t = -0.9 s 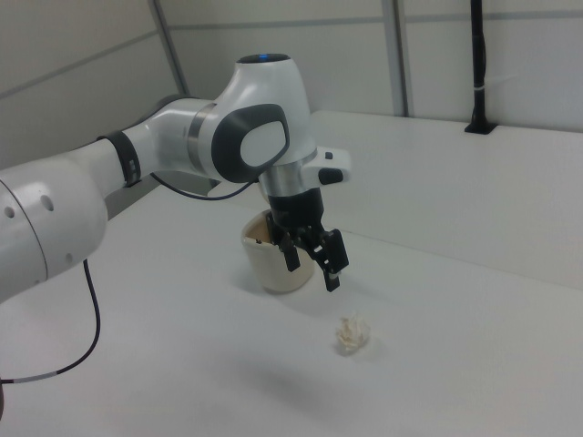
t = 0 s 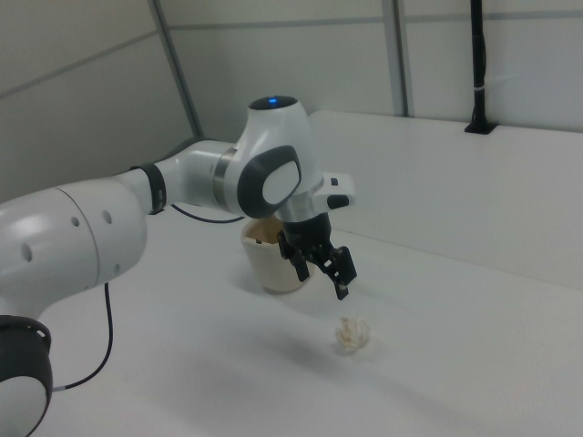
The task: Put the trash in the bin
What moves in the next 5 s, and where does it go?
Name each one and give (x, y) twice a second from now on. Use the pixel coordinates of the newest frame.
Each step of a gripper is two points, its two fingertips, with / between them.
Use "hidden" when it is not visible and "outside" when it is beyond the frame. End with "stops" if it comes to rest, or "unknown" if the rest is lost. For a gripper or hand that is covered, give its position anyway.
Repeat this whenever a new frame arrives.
crumpled white paper ball: (352, 333) (352, 333) (352, 333) (339, 307) (322, 274) (312, 253) hidden hidden hidden hidden hidden
gripper: (343, 295)/(307, 280) (359, 318)/(323, 304) (374, 339)/(341, 325) (364, 341)/(344, 333) (354, 299)/(347, 295) (304, 247)/(298, 243) (267, 221)/(263, 216) (277, 234)/(264, 217) (283, 243)/(263, 223) (284, 271)/(254, 260) (317, 283)/(284, 271)

